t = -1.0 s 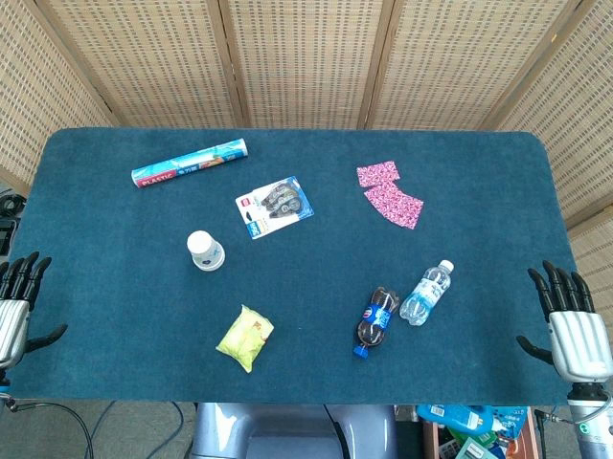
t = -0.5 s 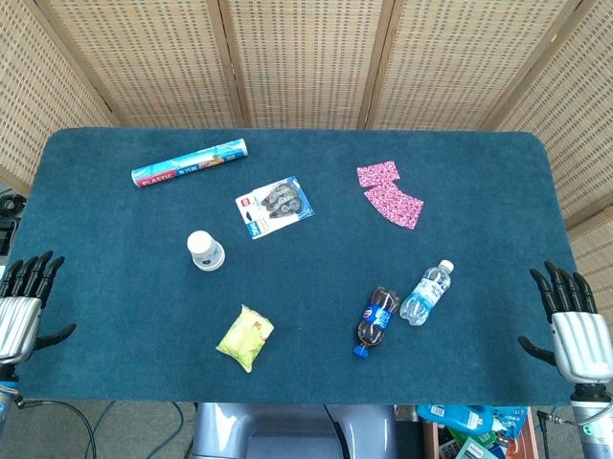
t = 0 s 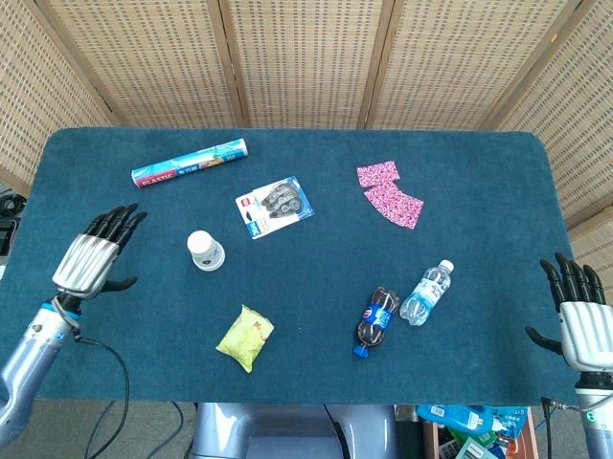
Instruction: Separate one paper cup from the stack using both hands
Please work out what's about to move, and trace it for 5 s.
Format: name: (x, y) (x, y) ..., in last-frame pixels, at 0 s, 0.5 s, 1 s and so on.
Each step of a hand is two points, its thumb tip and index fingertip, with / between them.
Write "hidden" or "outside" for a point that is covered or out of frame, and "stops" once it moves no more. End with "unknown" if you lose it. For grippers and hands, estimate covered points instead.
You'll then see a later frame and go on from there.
white paper cup with blue flower print: (205, 251) (205, 251) (205, 251) (206, 248) (230, 250) (284, 255) (333, 254) stops
stack of white paper cups: (206, 252) (206, 252) (206, 252) (207, 249) (232, 252) (288, 257) (339, 256) stops
left robot hand: (137, 278)/(147, 213) (171, 265)/(187, 215) (193, 262)/(208, 226) (198, 259)/(208, 229) (218, 259)/(221, 228) (266, 260)/(269, 229) (315, 257)/(319, 227) (316, 254)/(318, 227) (318, 257)/(321, 229) stops
right robot hand: (526, 328)/(541, 260) (533, 327)/(551, 259) (538, 325)/(556, 258) (540, 325)/(559, 257) (530, 326)/(546, 259) (506, 303)/(509, 244) (452, 281)/(441, 246) (402, 275)/(388, 251) (367, 270)/(353, 251) (358, 273)/(336, 253) (357, 273)/(333, 253)

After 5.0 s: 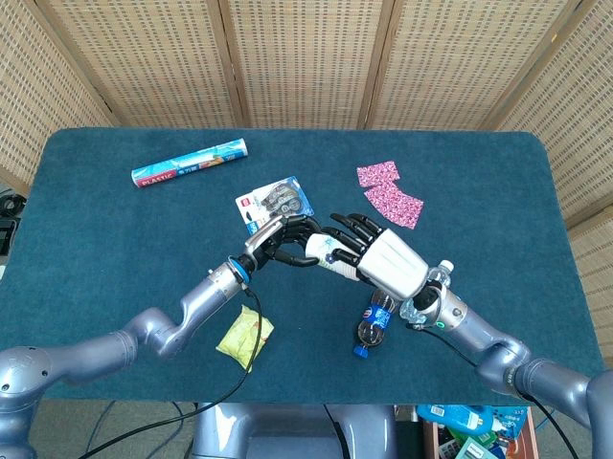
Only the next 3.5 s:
white paper cup with blue flower print: (332, 255) (330, 254) (331, 255) (314, 243) (260, 217) (206, 217) (159, 233) (172, 241)
stack of white paper cups: (338, 257) (337, 257) (338, 258) (347, 260) (378, 257) (408, 251) (422, 251) (415, 241)
left robot hand: (318, 260)/(321, 231) (316, 260)/(319, 232) (317, 261)/(321, 233) (299, 250)/(300, 222) (247, 226)/(246, 198) (194, 225)/(194, 196) (148, 242)/(151, 213) (152, 253)/(164, 196)
right robot hand: (357, 273)/(333, 253) (356, 273)/(333, 253) (357, 273)/(337, 256) (369, 275)/(350, 258) (394, 272)/(377, 254) (406, 264)/(390, 250) (402, 262)/(381, 251) (393, 257)/(364, 249)

